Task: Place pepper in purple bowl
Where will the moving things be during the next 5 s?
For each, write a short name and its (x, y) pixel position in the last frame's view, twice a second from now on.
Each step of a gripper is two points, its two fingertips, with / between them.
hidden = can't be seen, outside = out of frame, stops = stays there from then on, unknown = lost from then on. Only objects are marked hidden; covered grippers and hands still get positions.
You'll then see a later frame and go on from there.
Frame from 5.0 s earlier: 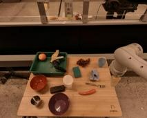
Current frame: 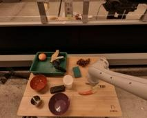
robot's right gripper: (94, 90)/(86, 77) (94, 91)/(85, 77) (93, 91)/(84, 79) (93, 92)/(83, 79) (93, 92)/(83, 80) (93, 92)/(83, 80) (93, 92)/(83, 81) stops

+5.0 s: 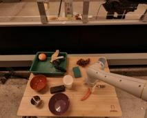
red chili pepper: (87, 95) (85, 94) (82, 94) (80, 94) (78, 94) (76, 93) (73, 93) (71, 93) (69, 93) (66, 92) (64, 92)
robot's right gripper: (92, 90)/(83, 81) (92, 90)/(83, 82) (90, 89)/(84, 83) (89, 85)/(86, 84) (89, 84)/(86, 82) (86, 82)/(84, 81) (81, 81)/(80, 80) (77, 81)/(76, 80) (73, 81)/(71, 81) (69, 82)/(68, 81) (67, 82)/(66, 82)

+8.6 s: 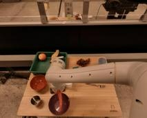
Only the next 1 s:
robot's right gripper: (61, 90)/(57, 90) (62, 89)/(55, 92) (67, 88)/(51, 92)

